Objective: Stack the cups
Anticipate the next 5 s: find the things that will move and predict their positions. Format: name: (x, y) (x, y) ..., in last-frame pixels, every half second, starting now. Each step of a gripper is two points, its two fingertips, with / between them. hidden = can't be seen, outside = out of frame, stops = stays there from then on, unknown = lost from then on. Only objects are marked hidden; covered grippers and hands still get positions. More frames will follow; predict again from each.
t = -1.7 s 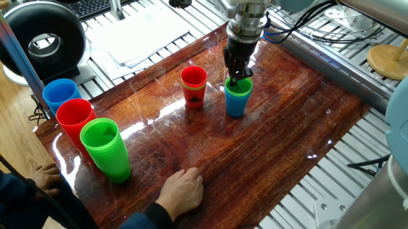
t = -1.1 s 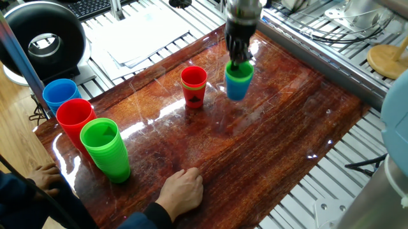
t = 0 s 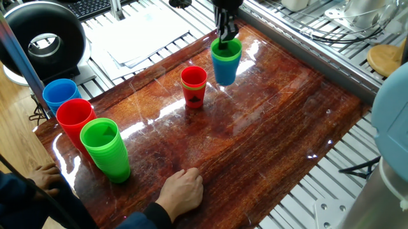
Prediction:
nested green and blue cups: (226, 61) (221, 61) (217, 60) (212, 57) (206, 52) (196, 52) (192, 56) (194, 60) (197, 66) (195, 73) (193, 77)
gripper: (221, 49)/(220, 49) (218, 50)/(218, 49) (215, 49)/(215, 49) (211, 47)/(211, 46) (205, 40)/(205, 40) (193, 39)/(193, 38) (189, 44)/(189, 43) (191, 49)/(190, 49) (194, 56)/(194, 54) (196, 64)/(193, 55) (201, 49)/(200, 49)

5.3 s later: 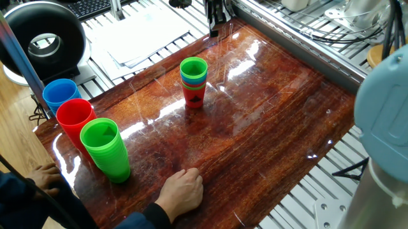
gripper: (213, 37)/(212, 37) (190, 54)/(190, 54) (194, 60)/(194, 59) (197, 46)/(197, 46) (189, 41)/(189, 41) (210, 44)/(210, 43) (231, 45)/(231, 45) (226, 50)/(226, 50) (224, 51)/(224, 51) (223, 54)/(223, 54) (215, 54)/(215, 54)

